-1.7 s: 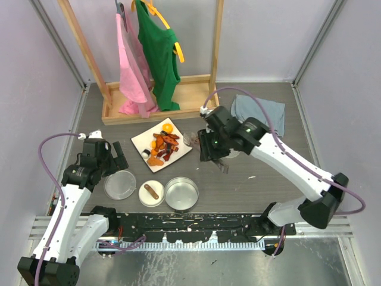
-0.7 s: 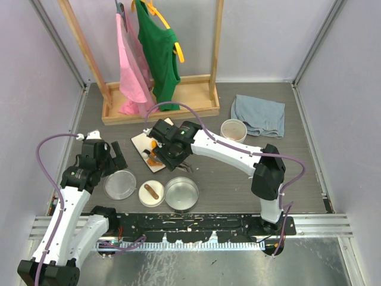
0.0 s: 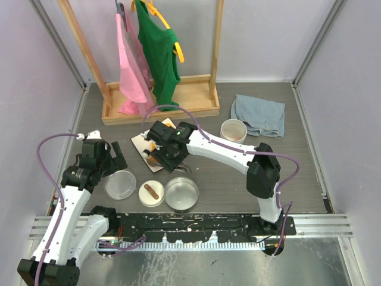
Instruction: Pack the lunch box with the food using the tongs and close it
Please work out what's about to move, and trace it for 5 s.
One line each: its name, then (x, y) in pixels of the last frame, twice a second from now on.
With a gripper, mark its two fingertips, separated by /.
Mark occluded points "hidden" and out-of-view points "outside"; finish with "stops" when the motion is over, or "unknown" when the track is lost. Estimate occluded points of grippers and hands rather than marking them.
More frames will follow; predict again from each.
metal tongs: (168, 162) (169, 163) (170, 164) (169, 167) (168, 167) (167, 167) (169, 163) (187, 150) (220, 139) (241, 143) (241, 148)
orange fried food piece: (155, 161) (155, 161) (155, 161) (155, 161) (155, 161) (154, 161) (155, 157) (172, 138) (208, 120) (231, 122) hidden
robot's right gripper: (169, 172)/(177, 163) (169, 173)/(176, 165) (169, 173)/(176, 166) (170, 176)/(177, 168) (171, 175)/(177, 166) (170, 174)/(175, 167) (170, 170)/(175, 164) (184, 152)/(191, 149) (218, 144)/(226, 141) (238, 148)/(247, 146) (237, 153)/(247, 151)

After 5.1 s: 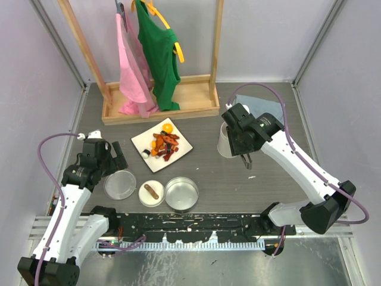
metal tongs: (240, 148) (236, 141) (221, 138) (194, 141) (179, 139) (174, 137) stops
robot's right gripper: (237, 152)/(247, 150) (235, 146)/(246, 143) (218, 141)/(229, 139) (188, 152)/(198, 148) (175, 146)/(186, 143) (169, 142)/(180, 139) stops

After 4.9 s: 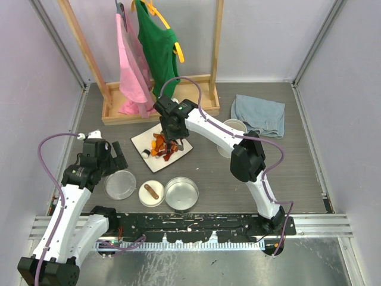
metal tongs: (173, 136) (174, 139) (176, 137) (177, 135) (176, 134) (174, 128) (173, 125) (181, 128) (201, 129) (232, 133) (242, 147)
toy fried egg with yellow yolk: hidden hidden hidden hidden hidden hidden (163, 114) (170, 117) (190, 114) (223, 112) (233, 126)
robot's right gripper: (170, 141)/(180, 139) (172, 143)/(181, 141) (174, 141)/(182, 139) (175, 139)/(183, 137) (175, 139)/(183, 137) (172, 134)/(180, 132) (168, 128)/(177, 126) (177, 134)/(186, 132) (192, 137)/(200, 135) (227, 136)/(237, 136) (239, 150)/(249, 150)

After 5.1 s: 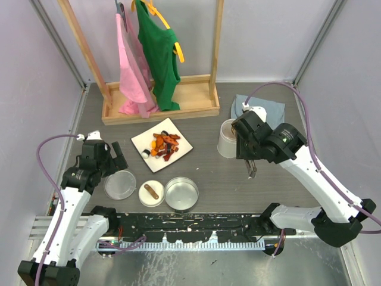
metal tongs: (244, 151) (240, 149) (237, 143) (218, 141) (194, 146) (175, 152) (161, 157) (157, 159) stops
toy fried egg with yellow yolk: (236, 130) hidden hidden hidden hidden (237, 139) stops
robot's right gripper: (240, 153)/(250, 153) (233, 149)/(245, 149) (230, 147)/(243, 147) (214, 142)/(226, 142) (177, 161)/(188, 156) (170, 159)/(181, 154) (157, 165)/(168, 159) (154, 168)/(164, 161) stops

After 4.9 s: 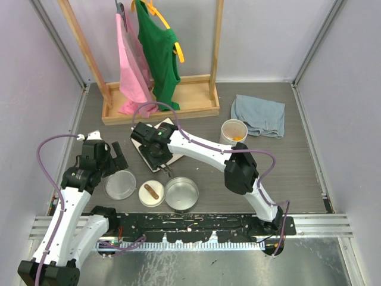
metal tongs: (157, 161) (157, 161) (157, 161) (169, 153) (188, 142) (232, 138) (239, 146) (240, 148) (237, 146) (215, 151) (193, 156)
black and white sushi roll: hidden hidden hidden hidden hidden (223, 117) hidden hidden (227, 134) hidden hidden
robot's right gripper: (156, 168)/(164, 163) (156, 168)/(164, 163) (157, 168)/(163, 164) (158, 161)/(164, 158) (187, 142)/(194, 140) (232, 142)/(240, 142) (236, 148)/(244, 147) (238, 151)/(248, 150) (232, 145)/(243, 144) (204, 147)/(215, 146) (181, 165)/(192, 161)

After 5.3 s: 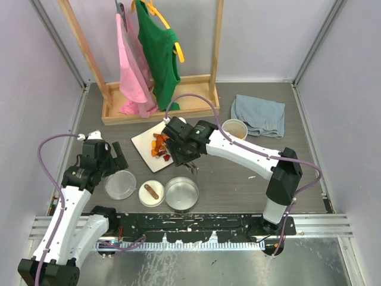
metal tongs: (181, 159) (178, 159) (178, 157) (184, 150) (201, 143) (226, 143) (244, 146) (244, 148) (238, 146) (209, 141) (176, 156)
dark-topped meat piece: (168, 148) hidden hidden hidden (189, 124) (215, 122) (235, 123) hidden hidden hidden hidden
robot's right gripper: (178, 164)/(188, 160) (176, 164)/(184, 160) (177, 163)/(184, 160) (180, 157)/(186, 155) (203, 143)/(210, 142) (224, 146)/(231, 144) (241, 152)/(249, 151) (242, 152)/(251, 151) (235, 145)/(246, 144) (195, 150)/(206, 148) (172, 161)/(184, 157)

